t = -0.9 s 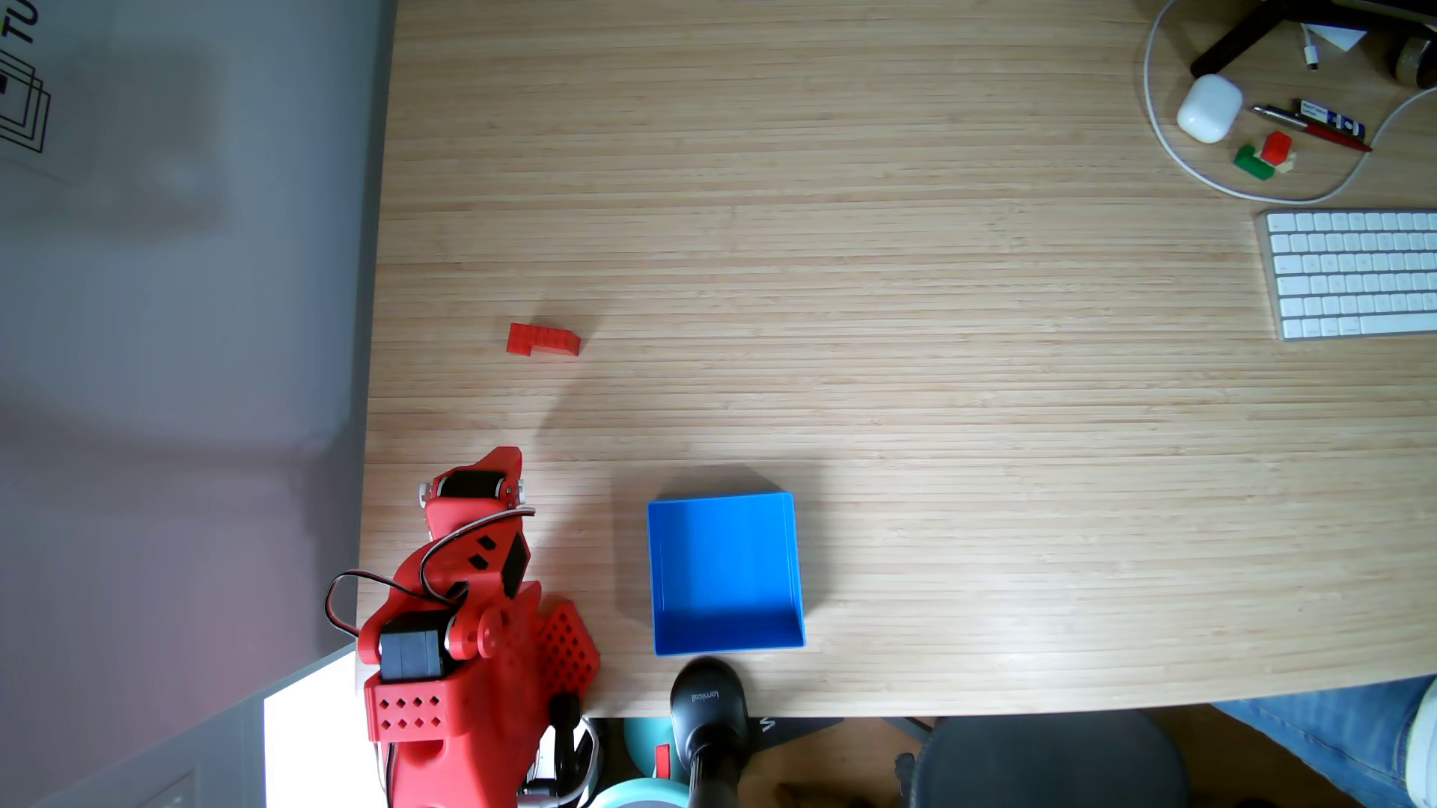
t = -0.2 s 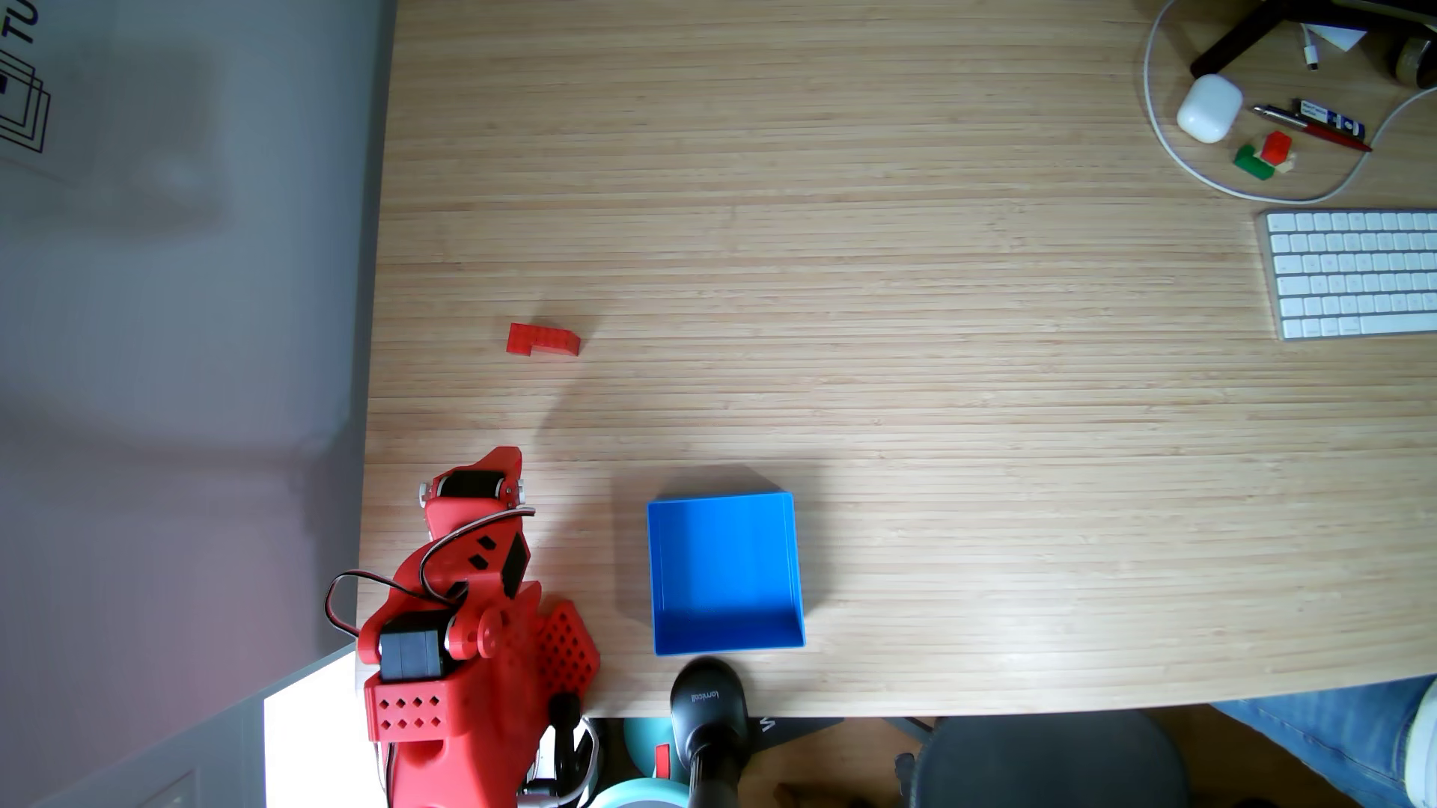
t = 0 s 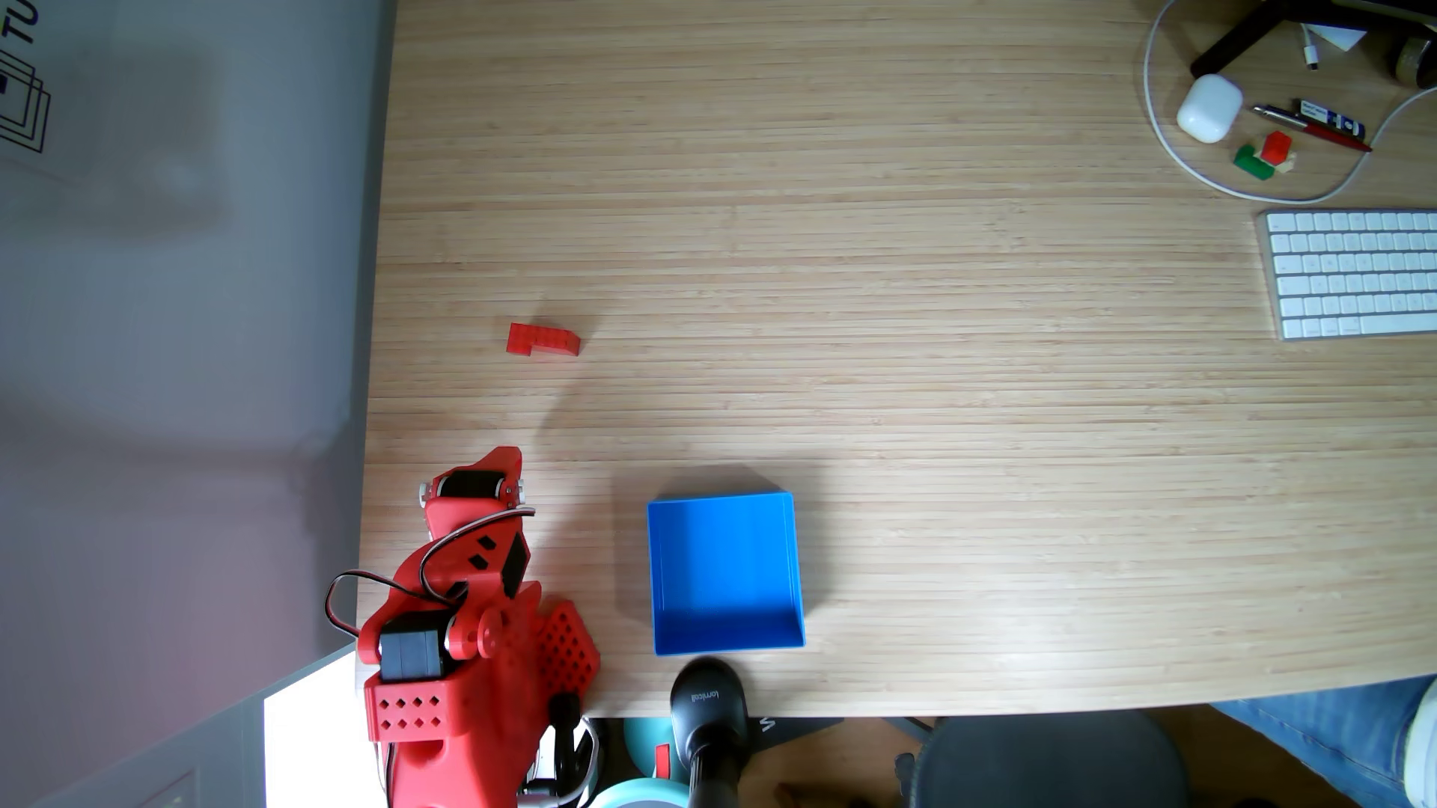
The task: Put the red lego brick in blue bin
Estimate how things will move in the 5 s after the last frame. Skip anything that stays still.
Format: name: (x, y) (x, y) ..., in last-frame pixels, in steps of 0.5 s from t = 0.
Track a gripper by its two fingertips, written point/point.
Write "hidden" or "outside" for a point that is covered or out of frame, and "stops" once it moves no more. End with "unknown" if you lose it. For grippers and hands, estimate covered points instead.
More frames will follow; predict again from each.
red robot gripper: (516, 453)/(514, 465) (516, 453)/(514, 465) (510, 415)/(510, 426) (496, 369)/(497, 380) (505, 327)/(502, 351) (550, 292)/(535, 347) (566, 294)/(545, 355) (554, 321)/(544, 355) (552, 351)/(543, 373) (598, 407)/(587, 426) (655, 470)/(642, 486)

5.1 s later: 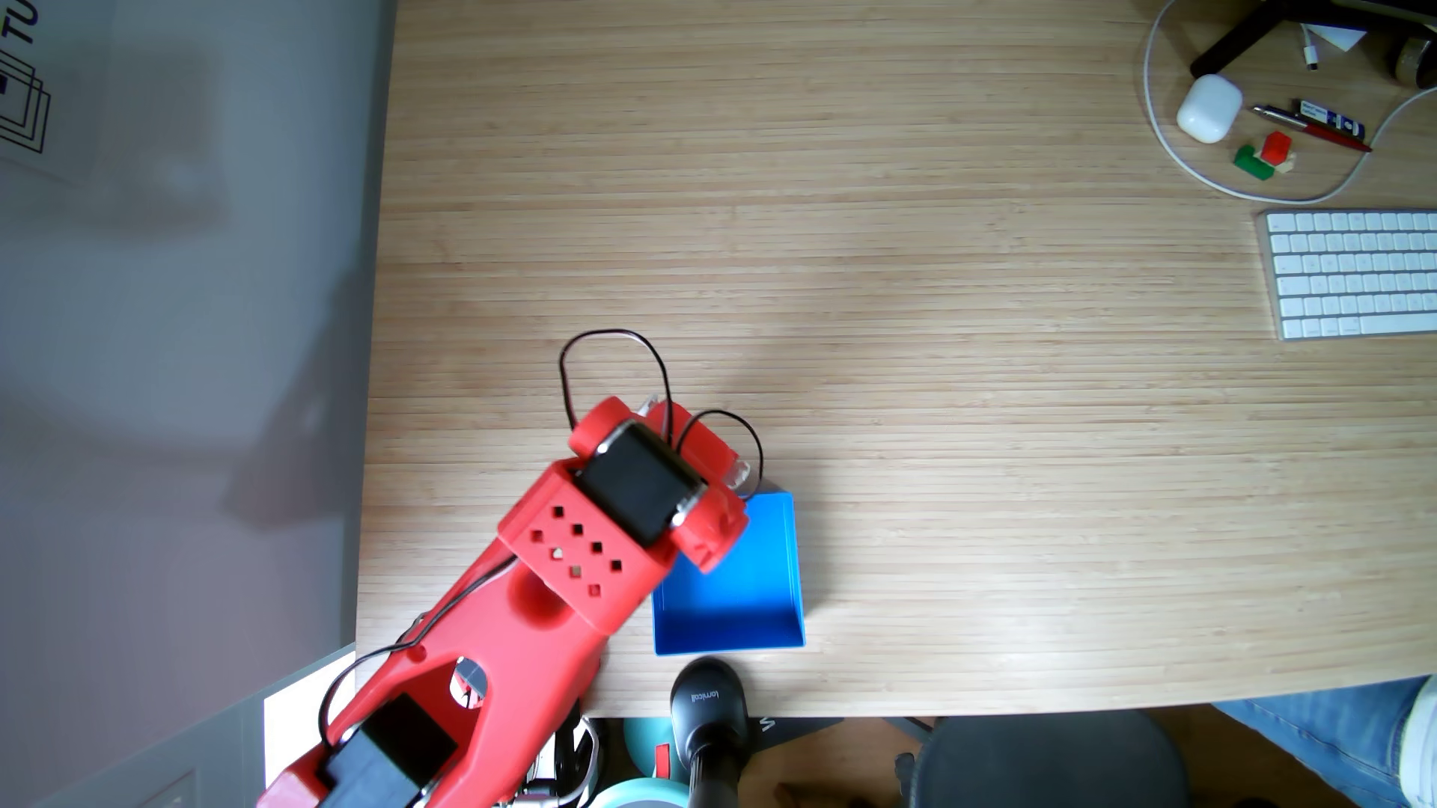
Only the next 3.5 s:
red robot gripper: (667, 483)/(653, 498) (723, 545)/(712, 563) (718, 552)/(707, 572) (732, 539)/(707, 575) (743, 532)/(716, 570) (625, 431)/(602, 463) (536, 425)/(524, 449) (487, 435)/(483, 453)

